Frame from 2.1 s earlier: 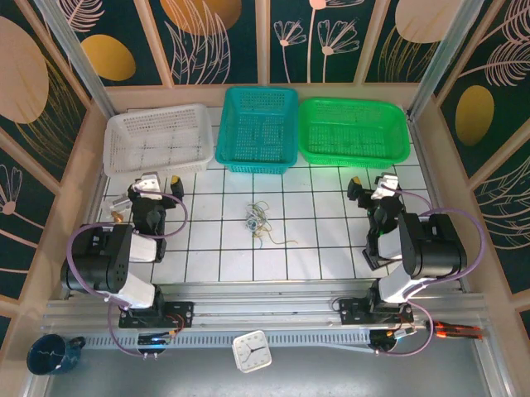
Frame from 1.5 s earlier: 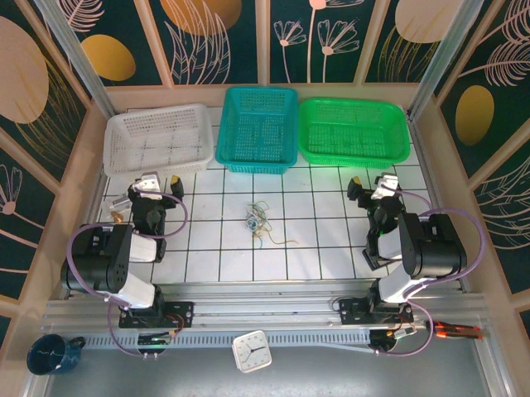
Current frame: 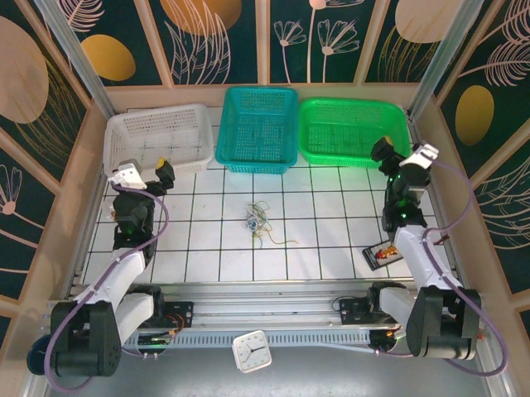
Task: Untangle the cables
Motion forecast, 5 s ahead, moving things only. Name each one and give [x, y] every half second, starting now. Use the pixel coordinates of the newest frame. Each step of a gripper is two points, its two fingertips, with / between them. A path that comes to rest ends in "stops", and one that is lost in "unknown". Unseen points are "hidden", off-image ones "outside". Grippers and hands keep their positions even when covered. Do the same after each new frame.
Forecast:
robot's left gripper: [130, 167]/[160, 159] [159, 163]/[184, 157] [204, 182]/[228, 180] [205, 183]/[229, 181] [205, 184]/[229, 182] [206, 186]/[231, 184] [208, 188]/[232, 185] stops
robot's right gripper: [387, 140]/[414, 155] [348, 159]/[366, 170] [297, 220]/[313, 228] [284, 242]/[299, 251] [281, 238]/[291, 245] [281, 237]/[290, 244] [285, 233]/[292, 239] [279, 236]/[288, 245] [280, 239]/[289, 247] [283, 237]/[289, 243] [288, 237]/[288, 238]

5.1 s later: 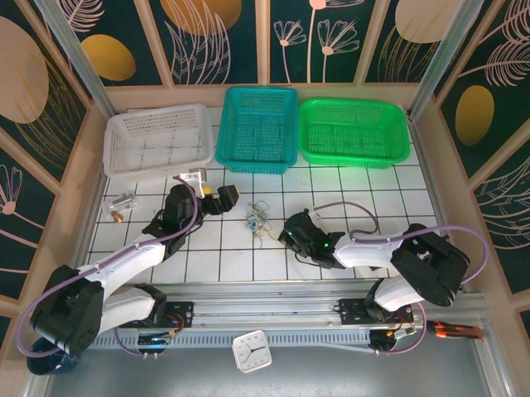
yellow cable: [270, 231] [259, 215] [255, 212] [253, 206] [252, 203] [242, 178] [272, 145] [337, 126] [344, 132] [334, 142] [330, 146]
yellow cable: [259, 220] [256, 218] [257, 218] [257, 214] [257, 211] [257, 210] [259, 209] stops
blue cable: [255, 223] [253, 222] [256, 220] [256, 215] [257, 212] [259, 210] [263, 209] stops
robot's left gripper: [210, 189]/[234, 187] [219, 189]/[241, 188] [226, 198]/[248, 200] [234, 203]/[256, 208] [235, 205]/[259, 209] [233, 209]/[257, 210] [230, 214]/[254, 215] [231, 200]/[255, 202] [231, 201]/[255, 201] [227, 198]/[250, 196] [222, 197]/[246, 196]
robot's right gripper: [285, 234]/[285, 234] [265, 197]/[265, 197] [259, 184]/[259, 184] [259, 174]/[259, 174] [257, 174]/[258, 174] [256, 165]/[256, 165] [292, 121]/[293, 122] [375, 98]/[375, 98] [364, 113]/[368, 117] [357, 102]/[370, 114] [336, 121]/[349, 131]

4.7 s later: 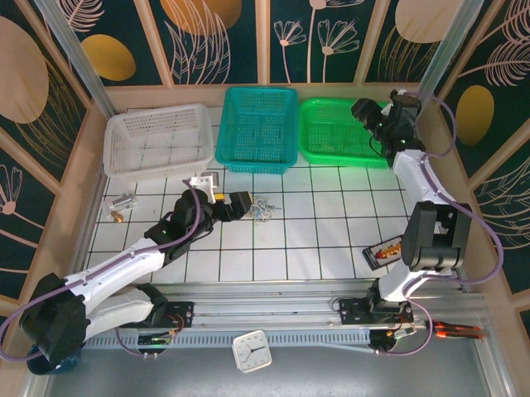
robot's right gripper: [356, 106]/[368, 117] [325, 140]/[338, 148] [306, 187]/[319, 192] [292, 203]/[304, 209] [281, 209]/[292, 216] [276, 202]/[285, 206] [270, 200]/[277, 203] [265, 195]/[272, 198] [268, 199]/[268, 199] [268, 189]/[268, 190] [271, 186]/[271, 186]

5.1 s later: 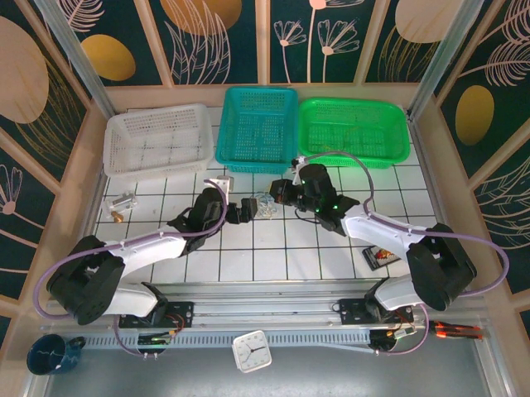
yellow cable: [265, 202] [263, 203] [261, 204] [254, 185] [299, 158] [344, 130] [351, 133] [352, 136] stops
robot's left gripper: [227, 198]/[253, 200] [237, 196]/[261, 202] [245, 205]/[263, 210] [249, 207]/[261, 211] [248, 207]/[261, 211] [246, 198]/[268, 203] [245, 195]/[267, 198] [245, 192]/[267, 195] [238, 193]/[262, 194] [235, 190]/[258, 190] [232, 187]/[256, 184]
robot's right gripper: [270, 187]/[271, 187] [267, 192]/[267, 192] [261, 197]/[261, 197] [261, 172]/[261, 173] [291, 145]/[292, 145] [353, 113]/[353, 113] [370, 108]/[370, 108] [364, 100]/[369, 107] [331, 125]/[339, 132] [296, 181]/[307, 186] [285, 201]/[295, 205]

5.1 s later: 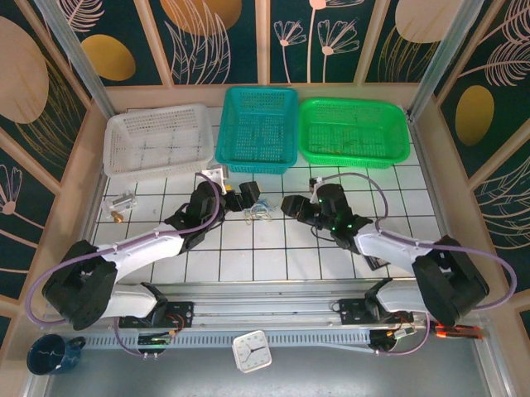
blue cable: [263, 207] [263, 207] [263, 207] [267, 198] [271, 195] [270, 194] [271, 197] [269, 201] [268, 202] [266, 201] [264, 198]
bundle of white and blue cables: [261, 211] [261, 211] [262, 211] [266, 209] [272, 210] [270, 209] stops
robot's left gripper: [231, 187]/[255, 184] [234, 194]/[257, 190] [236, 196]/[259, 192] [236, 197]/[260, 195] [236, 196]/[260, 194] [242, 185]/[263, 192] [252, 171]/[271, 187] [259, 172]/[273, 187] [264, 174]/[273, 183] [269, 179]/[269, 179] [269, 169]/[269, 169]
robot's right gripper: [282, 203]/[293, 207] [272, 205]/[280, 208] [274, 206]/[274, 206] [277, 184]/[277, 184] [280, 179]/[281, 179] [282, 172]/[282, 172] [283, 174]/[283, 174] [276, 180]/[276, 180] [272, 179]/[272, 179] [270, 178]/[272, 177] [287, 187]/[299, 184]

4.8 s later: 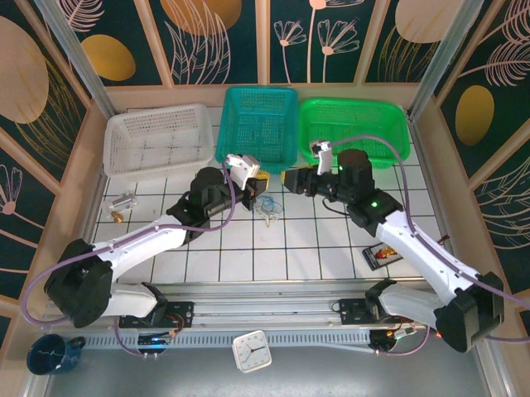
blue cable: [265, 200] [262, 195] [262, 193] [262, 179] [263, 162] [265, 144] [253, 127] [211, 118] [170, 128] [167, 144] [168, 153]
robot's left gripper: [268, 175]/[268, 175] [272, 161]/[272, 161] [275, 158]/[275, 158] [272, 136]/[272, 136] [267, 117]/[267, 117] [262, 101]/[262, 101] [241, 93]/[241, 93] [182, 64]/[182, 64] [144, 79]/[144, 79] [134, 101]/[139, 98] [121, 93]/[149, 81]
robot's right gripper: [282, 174]/[292, 172] [278, 196]/[289, 192] [264, 185]/[271, 182] [267, 202]/[271, 200] [271, 207]/[277, 207] [273, 208]/[279, 207] [273, 200]/[283, 199] [279, 195]/[291, 194] [284, 198]/[298, 197] [290, 199]/[303, 198] [292, 202]/[305, 201]

